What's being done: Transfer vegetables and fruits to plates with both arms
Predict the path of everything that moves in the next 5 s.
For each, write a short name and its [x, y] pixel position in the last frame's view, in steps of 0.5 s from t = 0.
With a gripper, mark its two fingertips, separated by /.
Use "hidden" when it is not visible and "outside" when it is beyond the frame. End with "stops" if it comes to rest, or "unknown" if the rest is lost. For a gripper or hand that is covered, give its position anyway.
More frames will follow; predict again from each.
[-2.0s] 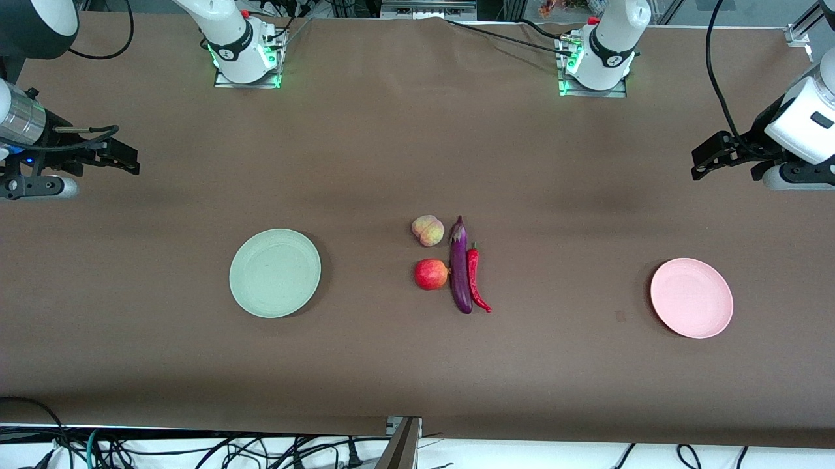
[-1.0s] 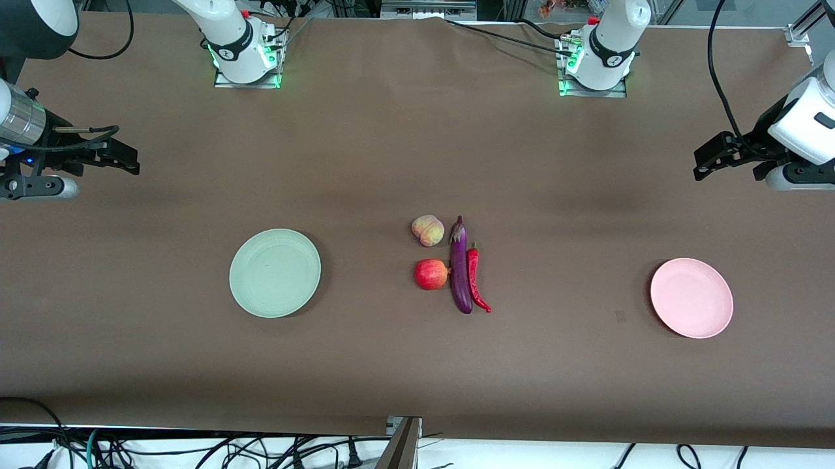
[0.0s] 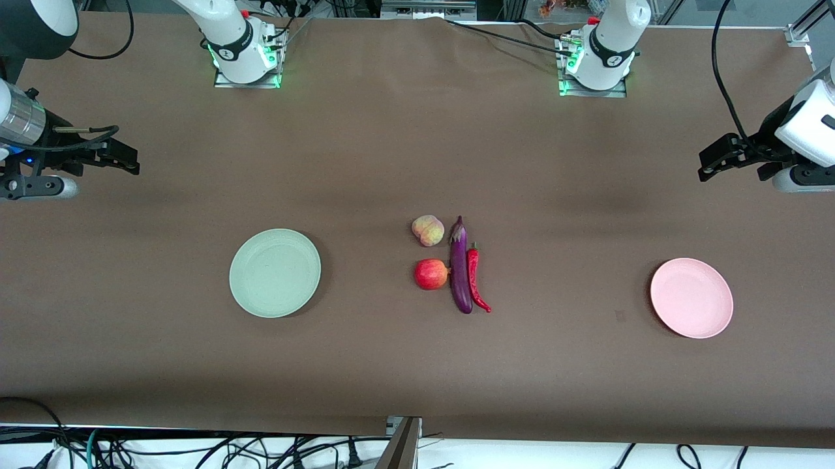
robot's left gripper: [702, 176]/[757, 175] [702, 176]/[757, 175] [702, 177]/[757, 175] [702, 177]/[757, 175] [702, 177]/[757, 175] [702, 177]/[757, 175] [702, 177]/[757, 175] [697, 177]/[751, 176] [673, 193]/[724, 194] [632, 220]/[676, 221] [524, 250]/[562, 246]
robot's right gripper: [84, 171]/[135, 170] [84, 171]/[135, 170] [84, 171]/[135, 170] [84, 171]/[135, 170] [83, 171]/[135, 170] [83, 171]/[135, 170] [83, 171]/[134, 170] [82, 171]/[134, 170] [82, 171]/[134, 170] [87, 173]/[137, 172] [119, 187]/[166, 184]

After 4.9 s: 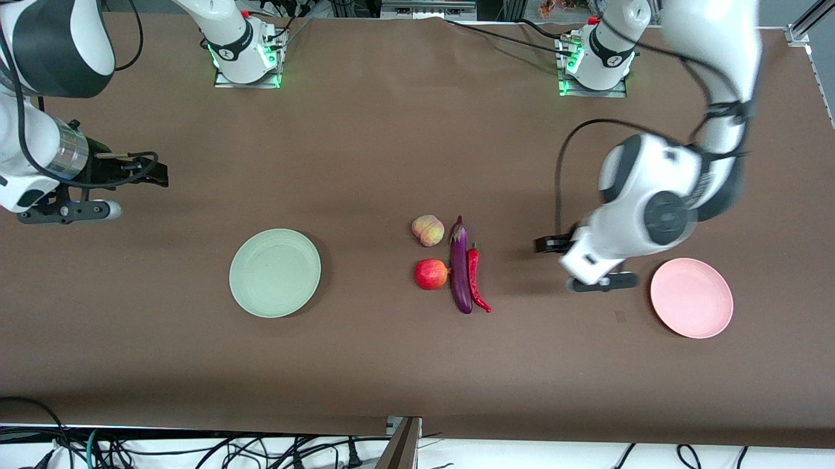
pale peach: [428, 231] [428, 231] [428, 231] [428, 231] [428, 231] [428, 231] [428, 231] [427, 232] [418, 232] [408, 232] [359, 250]
red chili pepper: [475, 279] [475, 279] [475, 279] [475, 279] [476, 278] [480, 278] [501, 281] [564, 297] [617, 295] [669, 293] [696, 295]
robot's left gripper: [542, 248]/[581, 245] [487, 257]/[521, 252] [470, 275]/[503, 270] [466, 278]/[498, 273] [471, 280]/[502, 275] [476, 280]/[496, 277] [493, 287]/[499, 287] [555, 303]/[561, 304] [671, 297]/[677, 300] [698, 288]/[704, 292] [687, 291]/[697, 297]
robot's right gripper: [116, 185]/[164, 182] [134, 193]/[180, 190] [203, 209]/[246, 208] [270, 216]/[311, 217] [318, 215]/[356, 218] [367, 221]/[402, 226] [401, 224]/[434, 231] [409, 229]/[441, 234] [417, 232]/[445, 236] [412, 229]/[441, 234] [341, 239]/[374, 245]

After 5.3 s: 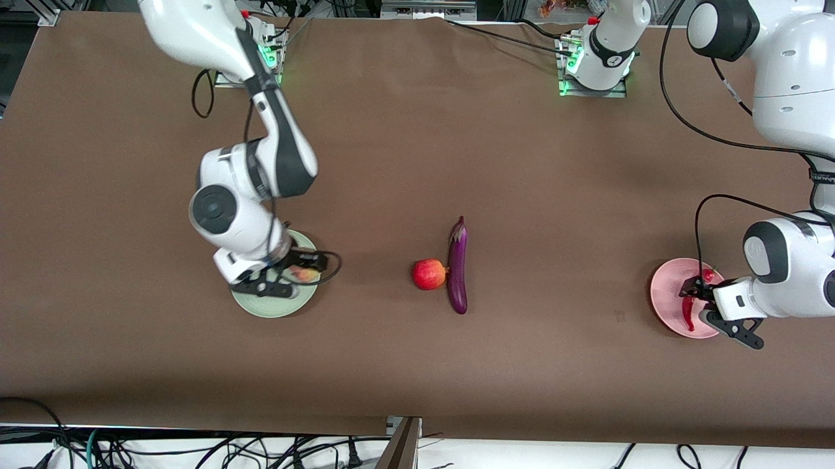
pale peach: [304, 272] [263, 276] [256, 275] [250, 273] stops
purple eggplant: [457, 267] [457, 267] [457, 267] [457, 267] [457, 267] [458, 267] [459, 267] [465, 269] [523, 288] [620, 294] [668, 293]
robot's left gripper: [683, 294]/[706, 307] [663, 287]/[692, 306] [585, 281]/[614, 292] [469, 263]/[503, 264] [449, 258]/[483, 259] [445, 254]/[479, 254] [448, 255]/[478, 255] [457, 257]/[471, 257] [507, 277]/[521, 279] [619, 277]/[631, 282] [686, 272]/[698, 278]
robot's right gripper: [283, 266]/[316, 269] [243, 276]/[274, 276] [232, 276]/[263, 275] [229, 274]/[263, 274] [230, 287]/[266, 285] [305, 275]/[339, 279] [345, 272]/[378, 279] [376, 269]/[407, 278] [384, 269]/[415, 278] [401, 269]/[431, 277] [409, 267]/[439, 274]

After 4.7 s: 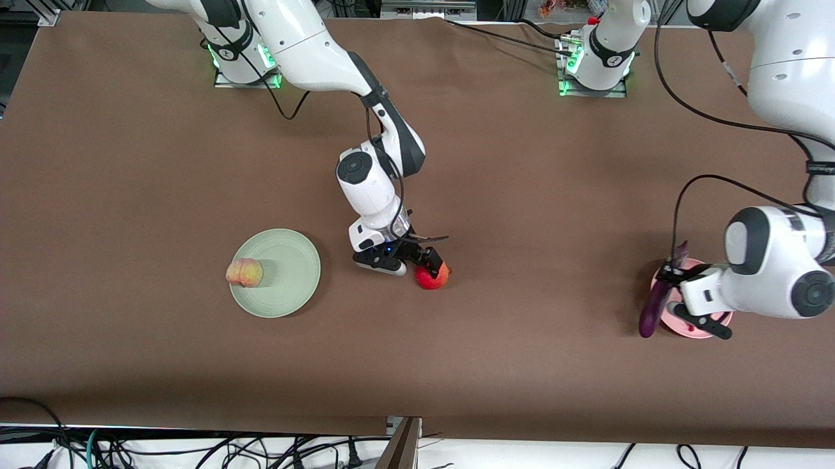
red pomegranate: [432, 274] [431, 274] [429, 275] [429, 275] [424, 279] [353, 276] [300, 268] [284, 265] [285, 255] [285, 244] [283, 244]
purple eggplant: [661, 292] [673, 294] [680, 297] stops
robot's left gripper: [657, 275]/[669, 282] [687, 275]/[699, 281] [679, 282]/[690, 289] [679, 280]/[699, 291] [679, 278]/[711, 295] [680, 268]/[715, 282] [703, 232]/[748, 242] [705, 180]/[756, 186] [702, 188]/[751, 194] [705, 178]/[755, 183] [703, 170]/[753, 174]
robot's right gripper: [405, 269]/[434, 276] [412, 266]/[441, 274] [414, 268]/[443, 275] [417, 270]/[444, 277] [411, 273]/[439, 280] [343, 270]/[376, 274] [267, 269]/[300, 266] [266, 267]/[297, 264] [243, 281]/[281, 277] [182, 240]/[226, 236] [140, 208]/[190, 197]

